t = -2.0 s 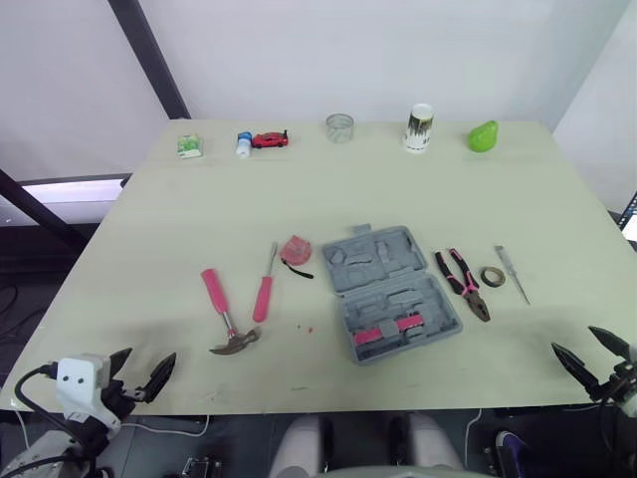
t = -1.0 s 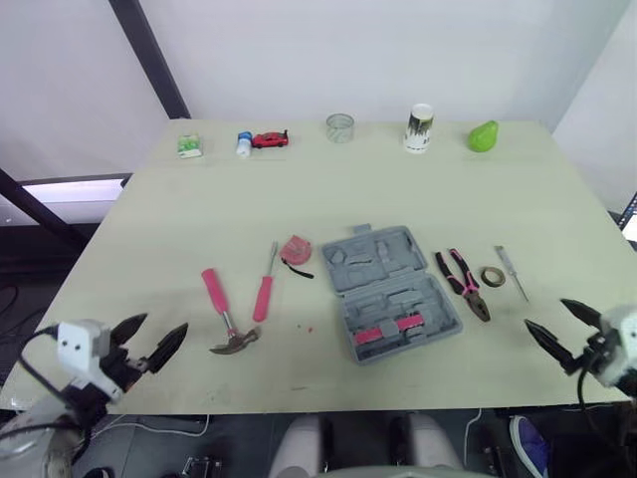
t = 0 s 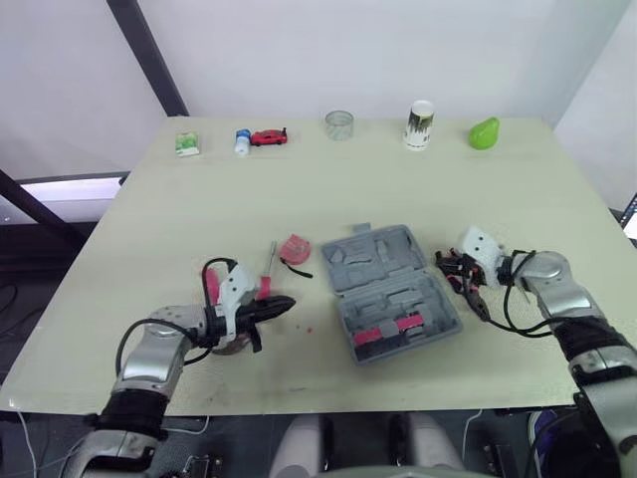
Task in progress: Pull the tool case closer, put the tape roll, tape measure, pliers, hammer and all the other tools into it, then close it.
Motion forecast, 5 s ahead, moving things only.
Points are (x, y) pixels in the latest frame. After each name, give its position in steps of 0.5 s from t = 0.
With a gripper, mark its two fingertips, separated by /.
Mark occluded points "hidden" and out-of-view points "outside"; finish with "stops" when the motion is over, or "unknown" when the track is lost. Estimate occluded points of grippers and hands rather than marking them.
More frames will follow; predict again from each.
grey plastic tool case: (388, 294) (388, 294) (387, 294) (385, 294) (382, 296) (380, 301) (373, 316) (364, 338) (361, 358) (360, 369) (361, 368)
left gripper: (295, 301)/(296, 303) (307, 298)/(307, 301) (313, 299)/(313, 302) (324, 302)/(324, 305) (336, 297)/(334, 301) (334, 298)/(332, 302) (324, 305)/(322, 309) (316, 321)/(314, 324) (310, 341)/(308, 344) (307, 353)/(305, 356) (309, 352)/(307, 355)
right gripper: (437, 260)/(435, 264) (429, 265)/(427, 268) (425, 268)/(423, 271) (422, 269)/(420, 272) (420, 271)/(418, 274) (420, 279)/(418, 281) (417, 301)/(416, 304) (414, 325)/(413, 328) (413, 342)/(412, 345) (412, 352)/(411, 355) (413, 351)/(412, 354)

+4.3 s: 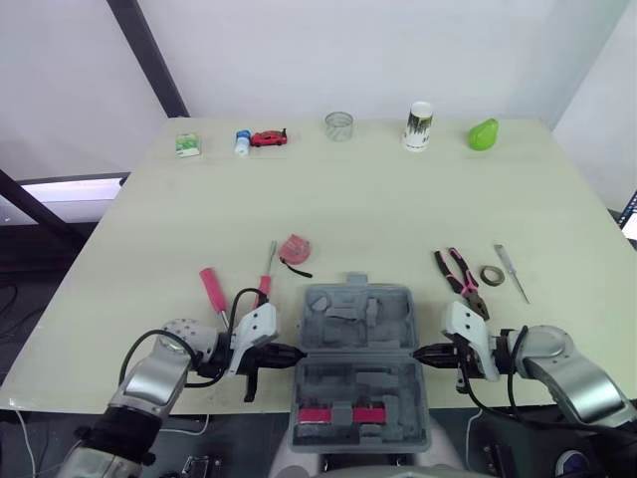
left gripper: (307, 354)/(305, 356) (308, 352)/(306, 355) (309, 351)/(307, 354) (311, 350)/(309, 353) (311, 349)/(309, 352) (312, 349)/(310, 352) (313, 351)/(311, 354) (312, 351)/(310, 354) (301, 343)/(301, 346) (197, 343)/(215, 352) (111, 345)/(144, 361)
right gripper: (412, 353)/(411, 356) (413, 351)/(412, 354) (413, 350)/(412, 353) (414, 348)/(413, 351) (415, 345)/(414, 348) (415, 346)/(414, 349) (416, 348)/(415, 351) (417, 347)/(417, 350) (434, 342)/(434, 345) (541, 338)/(527, 345) (628, 341)/(604, 350)

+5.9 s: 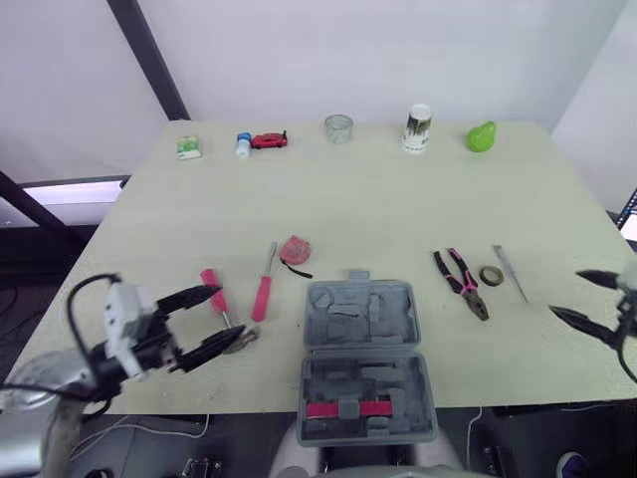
left gripper: (223, 287)/(246, 326) (256, 278)/(275, 324) (290, 270)/(303, 321) (312, 264)/(324, 320) (292, 271)/(311, 320) (272, 279)/(298, 321) (234, 290)/(269, 325) (219, 290)/(256, 323) stops
right gripper: (575, 273)/(548, 307) (545, 273)/(528, 299) (516, 274)/(507, 292) (482, 276)/(480, 288) (431, 286)/(429, 297) (381, 297)/(378, 306) (333, 303)/(331, 312) (320, 301)/(318, 311) (316, 300)/(315, 310) stops

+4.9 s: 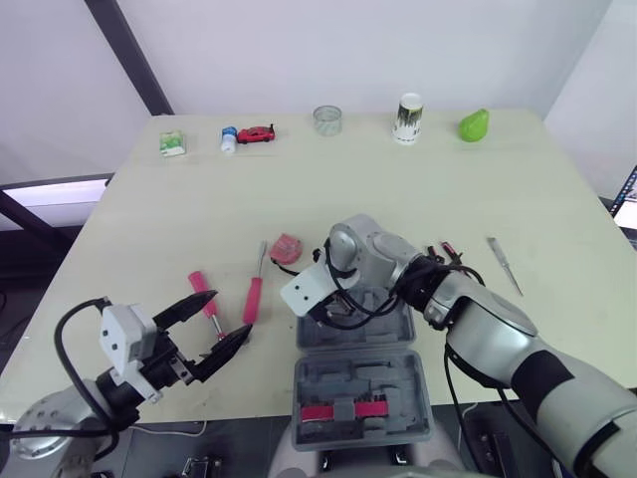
left gripper: (217, 291)/(253, 324) (219, 289)/(253, 323) (221, 288)/(254, 322) (223, 287)/(253, 322) (224, 287)/(251, 323) (224, 286)/(250, 323) (225, 285)/(251, 321) (184, 290)/(216, 319) (116, 334)/(155, 349) (88, 364)/(129, 373) (185, 294)/(222, 310)
right gripper: (316, 299)/(315, 309) (308, 287)/(307, 302) (300, 276)/(299, 294) (295, 270)/(294, 290) (303, 286)/(302, 296) (307, 284)/(305, 291) (308, 270)/(306, 280) (394, 243)/(388, 254) (582, 317)/(562, 324) (635, 361)/(605, 366) (559, 285)/(529, 312)

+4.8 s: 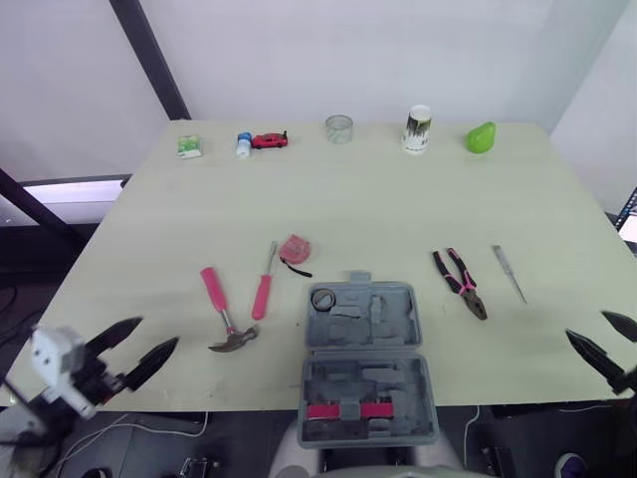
pink tape measure: (295, 251) (298, 250) (300, 249) (300, 249) (298, 249) (296, 249) (294, 257) (294, 259) (294, 259) (292, 272) (287, 304)
left gripper: (142, 318)/(179, 338) (250, 259)/(286, 269) (267, 271)/(292, 262) (278, 267)/(311, 266) (283, 266)/(314, 265) (280, 272)/(292, 270) (278, 281)/(284, 280) (271, 280)/(289, 278) (277, 278)/(289, 277) (280, 292)/(286, 292) (273, 328)/(278, 328)
right gripper: (601, 312)/(565, 331) (497, 246)/(474, 283) (477, 257)/(464, 301) (477, 259)/(463, 303) (475, 259)/(460, 304) (471, 256)/(456, 301) (469, 253)/(453, 298) (468, 250)/(451, 296) (467, 252)/(451, 298) (464, 257)/(451, 305) (459, 268)/(450, 320)

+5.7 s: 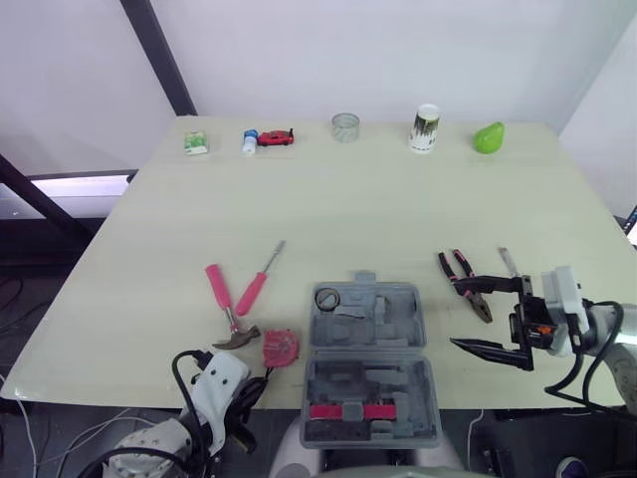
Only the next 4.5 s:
pink tape measure: (280, 349) (278, 353) (277, 356) (276, 357) (274, 354) (271, 337) (298, 313) (369, 280) (384, 279) (385, 283)
left gripper: (264, 377)/(268, 379) (258, 367)/(275, 394) (260, 356)/(279, 400) (274, 345)/(278, 391) (285, 333)/(278, 380) (283, 317)/(277, 360) (309, 294)/(305, 336) (377, 259)/(374, 303) (394, 259)/(392, 302) (387, 262)/(387, 312)
right gripper: (453, 284)/(450, 340) (446, 285)/(444, 343) (441, 285)/(439, 344) (437, 282)/(435, 341) (434, 279)/(431, 339) (432, 276)/(428, 334) (420, 278)/(416, 321) (393, 287)/(389, 298) (387, 286)/(389, 290) (388, 287)/(391, 291)

